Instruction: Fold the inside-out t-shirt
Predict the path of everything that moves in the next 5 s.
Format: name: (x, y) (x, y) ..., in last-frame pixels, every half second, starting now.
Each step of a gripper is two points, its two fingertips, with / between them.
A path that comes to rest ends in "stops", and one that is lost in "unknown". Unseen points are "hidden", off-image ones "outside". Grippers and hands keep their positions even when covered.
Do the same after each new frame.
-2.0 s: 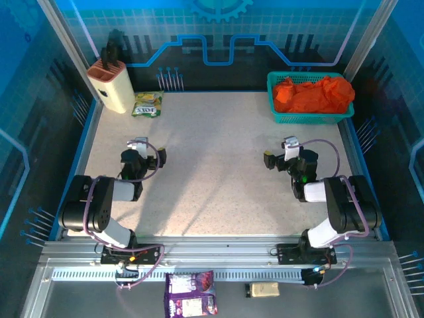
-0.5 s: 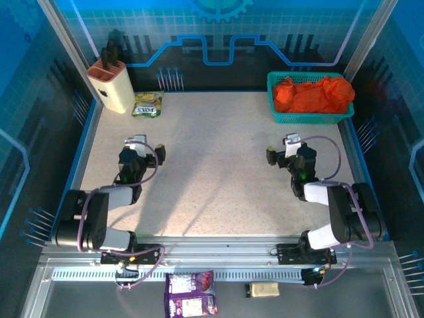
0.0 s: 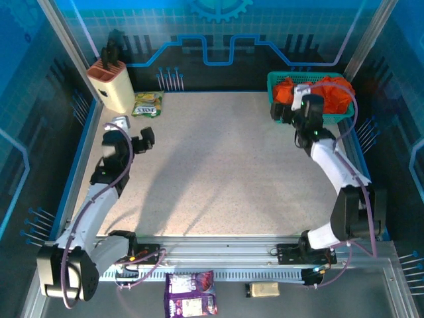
orange t-shirt: (313, 96) (313, 96) (315, 96) (317, 96) (317, 96) (317, 97) (302, 88) (277, 86) (220, 120) (224, 170) (231, 185)
robot's left gripper: (121, 134)/(146, 129) (115, 139)/(141, 133) (119, 142)/(144, 138) (119, 144)/(144, 140) (119, 144)/(144, 140) (119, 144)/(144, 140) (121, 145)/(145, 139) (133, 137)/(155, 130) (141, 129)/(161, 123) (156, 133)/(172, 129) (186, 173)/(199, 172)
robot's right gripper: (276, 105)/(298, 104) (234, 94)/(252, 94) (237, 106)/(253, 108) (245, 101)/(261, 105) (267, 85)/(279, 90) (279, 94)/(286, 95) (287, 70)/(287, 70) (259, 39)/(259, 39) (231, 31)/(231, 31) (292, 106)/(298, 107) (278, 150)/(291, 153)

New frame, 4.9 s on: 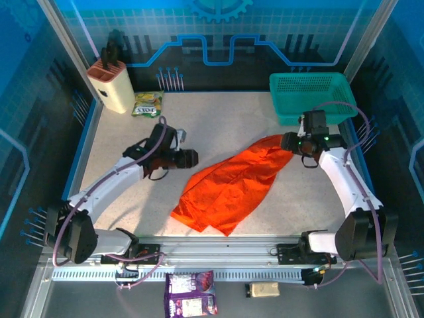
orange t-shirt: (231, 185) (231, 185) (231, 185) (225, 180) (193, 133) (214, 139) (227, 143) stops
robot's left gripper: (183, 160)/(196, 160) (185, 191)/(196, 190) (185, 196)/(191, 196) (181, 178)/(182, 178) (170, 118)/(170, 118) (252, 160)/(256, 164) (224, 167)/(231, 171) (178, 155)/(186, 154) (172, 156)/(180, 154) (182, 155)/(192, 156) (201, 156)/(214, 168)
robot's right gripper: (285, 143)/(298, 146) (259, 158)/(273, 161) (259, 154)/(264, 154) (249, 135)/(249, 135) (207, 79)/(207, 79) (252, 79)/(257, 81) (251, 122)/(258, 122) (216, 177)/(223, 174) (214, 188)/(219, 184) (219, 177)/(219, 177) (222, 160)/(222, 160)

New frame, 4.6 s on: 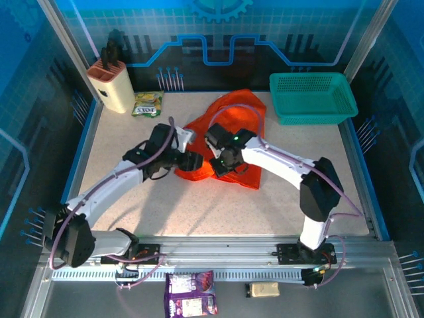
orange t-shirt: (227, 142) (228, 141) (229, 141) (230, 140) (232, 140) (234, 139) (236, 139) (235, 141) (232, 145) (228, 161) (227, 162)
robot's left gripper: (192, 157)/(202, 160) (201, 156)/(216, 169) (201, 154)/(214, 165) (217, 155)/(217, 155) (232, 137)/(232, 138) (233, 140)/(233, 140) (232, 150)/(233, 150) (238, 152)/(238, 152) (232, 144)/(232, 144) (208, 124)/(208, 124) (206, 134)/(206, 134)
robot's right gripper: (221, 171)/(221, 171) (219, 159)/(219, 159) (218, 158)/(218, 158) (229, 156)/(230, 156) (234, 171)/(238, 169) (225, 176)/(225, 176) (226, 151)/(226, 151) (223, 130)/(235, 130) (225, 145)/(237, 144) (234, 164)/(234, 164) (225, 153)/(225, 153)

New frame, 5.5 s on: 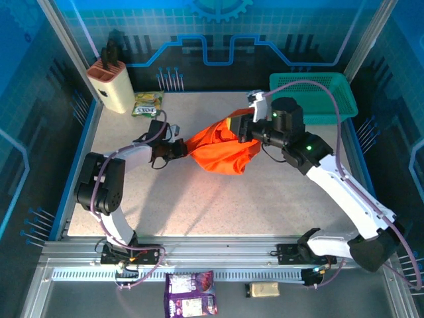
orange t-shirt: (226, 144) (218, 152) (211, 163) (209, 169) (208, 166) (209, 165) (211, 171) (209, 178) (210, 179) (212, 175) (209, 152)
robot's left gripper: (187, 151)/(187, 151) (162, 150)/(163, 149) (173, 151)/(181, 148) (213, 152)/(226, 156) (209, 162)/(212, 163) (188, 130)/(189, 130) (190, 169)/(195, 168) (186, 156)/(197, 155) (202, 154)/(213, 157) (207, 161)/(207, 161) (175, 107)/(175, 107)
robot's right gripper: (228, 120)/(228, 120) (256, 131)/(256, 131) (247, 169)/(247, 169) (240, 168)/(240, 168) (240, 165)/(240, 165) (259, 141)/(259, 141) (260, 169)/(266, 169) (217, 172)/(232, 169) (226, 184)/(226, 184) (238, 172)/(238, 172) (256, 125)/(256, 125)

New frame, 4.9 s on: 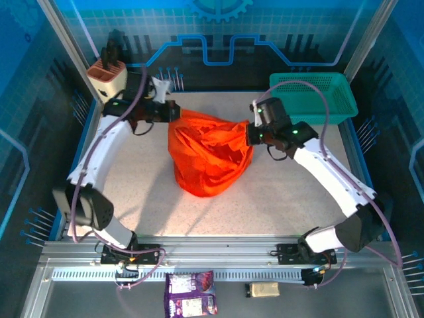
orange t-shirt: (207, 151) (215, 158) (211, 175) (202, 172) (171, 156) (171, 160) (180, 164) (187, 167) (189, 169) stops
robot's left gripper: (181, 113)/(181, 113) (174, 148)/(174, 148) (178, 163)/(178, 163) (177, 148)/(177, 148) (162, 118)/(163, 118) (212, 138)/(212, 138) (213, 141)/(218, 142) (195, 154)/(205, 156) (202, 155)/(210, 157) (203, 161)/(211, 164) (196, 158)/(203, 161)
robot's right gripper: (250, 132)/(250, 132) (271, 157)/(271, 157) (239, 163)/(246, 161) (209, 189)/(221, 182) (204, 146)/(204, 146) (229, 153)/(235, 151) (216, 173)/(218, 172) (238, 172)/(238, 172) stops

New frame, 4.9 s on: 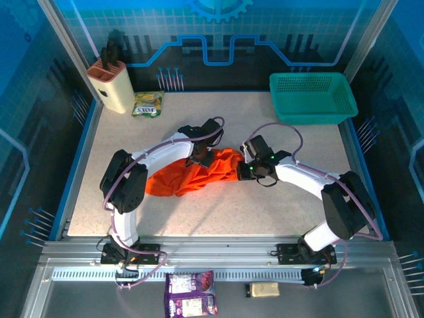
orange t-shirt: (190, 170) (190, 169) (191, 168) (224, 129) (221, 133) (218, 144) (214, 154) (212, 159) stops
robot's left gripper: (198, 159)/(205, 162) (192, 155)/(197, 158) (192, 152)/(192, 152) (143, 103)/(143, 103) (119, 94)/(119, 94) (155, 122)/(156, 122) (164, 101)/(164, 101) (181, 110)/(191, 109) (189, 159)/(198, 158) (196, 185)/(205, 183) (196, 191)/(205, 189)
robot's right gripper: (239, 174)/(239, 174) (240, 173)/(240, 173) (243, 173)/(243, 173) (286, 113)/(286, 113) (301, 106)/(301, 106) (270, 143)/(277, 143) (242, 183)/(252, 183) (238, 183)/(248, 183) (241, 178)/(251, 179) (239, 182)/(249, 183) (238, 182)/(245, 183)

